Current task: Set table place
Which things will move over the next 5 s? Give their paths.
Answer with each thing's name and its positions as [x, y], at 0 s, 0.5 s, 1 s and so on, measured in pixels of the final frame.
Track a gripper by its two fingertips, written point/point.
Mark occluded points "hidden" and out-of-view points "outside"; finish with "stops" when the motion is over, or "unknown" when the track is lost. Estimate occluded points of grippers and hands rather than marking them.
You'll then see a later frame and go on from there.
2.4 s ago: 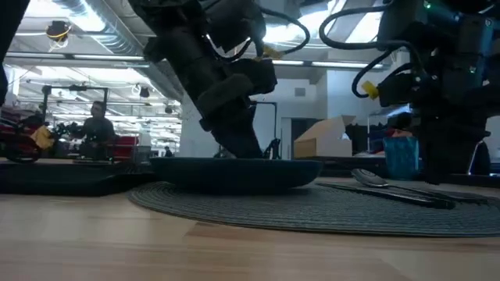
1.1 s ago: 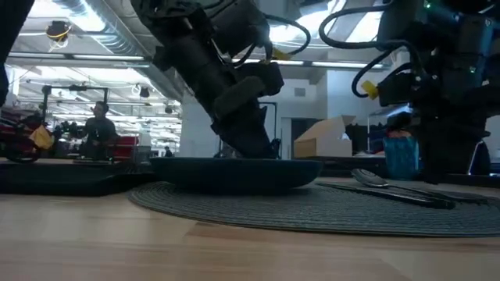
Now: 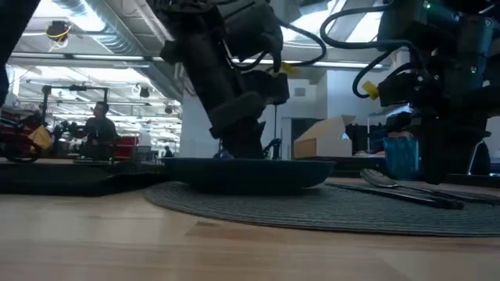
dark teal plate: [249, 174] [254, 174] [256, 174] [263, 174] stops
left gripper: [256, 180]/[251, 177] [263, 178]/[258, 176] [268, 177]/[262, 175] [277, 180]/[272, 177] [293, 176]/[287, 173] [305, 171]/[300, 169] [319, 165]/[314, 163] [334, 159]/[329, 158] [274, 153]/[269, 152] [206, 153]/[203, 152] [118, 164]/[114, 163]
right gripper: [429, 183]/[436, 183] [429, 183]/[436, 183] [429, 183]/[436, 183] [429, 183]/[436, 183] [429, 183]/[436, 183] [429, 183]/[436, 183] [429, 183]/[436, 183] [429, 183]/[436, 183] [430, 183]/[437, 183] [429, 182]/[436, 183] [425, 167]/[431, 168]

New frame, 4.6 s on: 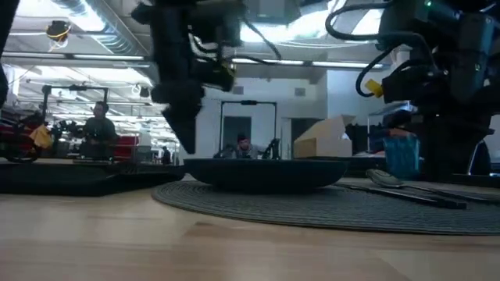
left gripper: [193, 154]/[190, 152] [99, 167]/[95, 165] [99, 170]/[95, 168] [86, 166]/[81, 164] [45, 169]/[39, 166] [33, 177]/[28, 173] [21, 170]/[20, 167] [111, 162]/[106, 159] [133, 175]/[127, 173] [135, 175]/[130, 173] [148, 167]/[144, 165]
right gripper: [429, 182]/[436, 183] [424, 164]/[430, 165] [424, 163]/[430, 164] [424, 163]/[430, 164] [424, 163]/[430, 164] [424, 163]/[430, 164] [424, 163]/[430, 164] [424, 163]/[430, 164] [424, 163]/[430, 164] [424, 163]/[430, 164] [420, 157]/[426, 158]

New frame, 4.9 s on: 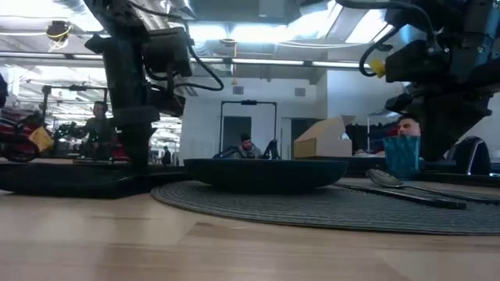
translucent blue cup: [402, 158] [402, 158] [402, 158] [402, 158] [402, 158] [402, 158] [397, 156] [391, 155] [375, 147] [364, 145] [363, 150]
left gripper: [144, 174]/[139, 172] [162, 138]/[158, 136] [168, 105]/[164, 103] [168, 103]/[164, 102] [167, 104]/[163, 102] [167, 104]/[163, 103] stops
right gripper: [424, 163]/[430, 164] [409, 134]/[415, 135] [411, 113]/[416, 113] [404, 121]/[409, 121] [399, 131]/[404, 131] [393, 140]/[399, 140] [389, 151]/[394, 153] [386, 163]/[390, 166] [373, 154]/[378, 157] [366, 149]/[370, 152] [367, 154]/[372, 157]

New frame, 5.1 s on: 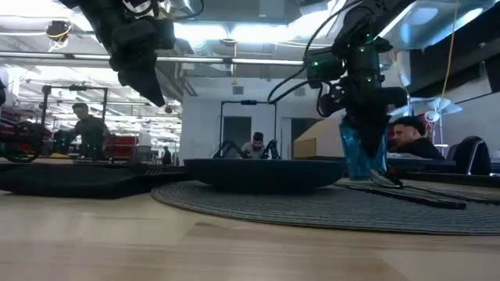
left gripper: [163, 106]/[159, 105] [152, 110]/[148, 108] [152, 92]/[148, 90] [151, 73]/[147, 71] [147, 59]/[143, 56] [131, 59]/[127, 57] [126, 71]/[122, 68] [134, 84]/[130, 81] [140, 89]/[137, 86] [145, 98]/[141, 94] [136, 107]/[136, 102]
right gripper: [368, 155]/[373, 158] [360, 156]/[364, 159] [359, 132]/[366, 133] [358, 108]/[369, 106] [360, 84]/[373, 81] [370, 60]/[385, 60] [385, 33]/[396, 51] [386, 32]/[389, 54] [375, 50]/[377, 56] [374, 63]/[376, 67] [381, 74]/[382, 78]

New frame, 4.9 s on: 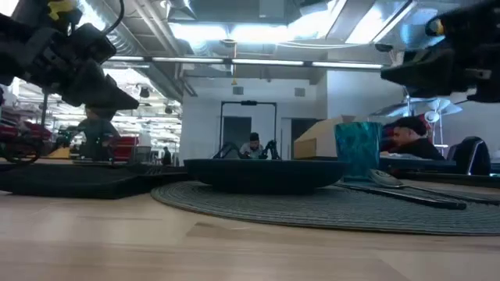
left gripper: [138, 106]/[137, 102] [127, 109]/[132, 99] [116, 112]/[127, 96] [108, 112]/[124, 91] [113, 104]/[128, 77] [117, 96]/[132, 64] [110, 105]/[145, 77] [144, 107]/[148, 102] [145, 108]/[148, 104] [143, 113]/[145, 109] [141, 117]/[143, 113]
right gripper: [380, 73]/[382, 76] [381, 78]/[383, 82] [382, 83]/[384, 88] [383, 86]/[384, 91] [382, 81]/[384, 85] [382, 76]/[383, 80] [384, 75]/[384, 79] [381, 87]/[382, 91] stops

